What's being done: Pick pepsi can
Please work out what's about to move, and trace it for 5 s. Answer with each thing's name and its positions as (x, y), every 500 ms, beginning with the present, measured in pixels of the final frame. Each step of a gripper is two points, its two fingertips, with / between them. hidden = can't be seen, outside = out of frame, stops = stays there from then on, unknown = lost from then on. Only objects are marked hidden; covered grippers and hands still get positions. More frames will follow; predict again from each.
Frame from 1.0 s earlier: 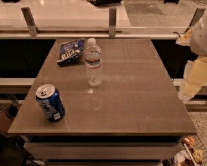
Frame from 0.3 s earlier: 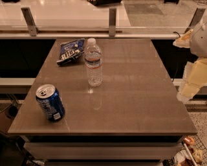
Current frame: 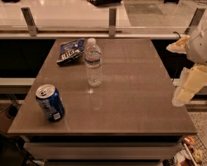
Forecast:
robot gripper: (167, 48)/(174, 104) (153, 56)/(160, 112) (136, 63)/(141, 117) (126, 70)/(128, 123) (121, 72)/(123, 125) (115, 73)/(116, 126) (105, 75)/(103, 127) (96, 77)/(92, 129) (90, 79)/(83, 133) (83, 79)/(74, 133) (75, 78)/(62, 131)

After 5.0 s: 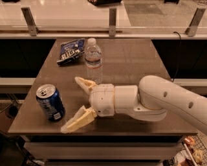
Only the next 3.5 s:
blue Pepsi can: (50, 103) (50, 103) (50, 103) (49, 104) (48, 104) (47, 101) (45, 98) (44, 96)
robot gripper: (75, 78)/(62, 131) (65, 81)/(52, 128) (55, 84)/(42, 126) (52, 88)/(41, 120) (49, 92)/(40, 114) (48, 89)/(39, 111) (47, 85)/(38, 109) (46, 83)/(38, 107)

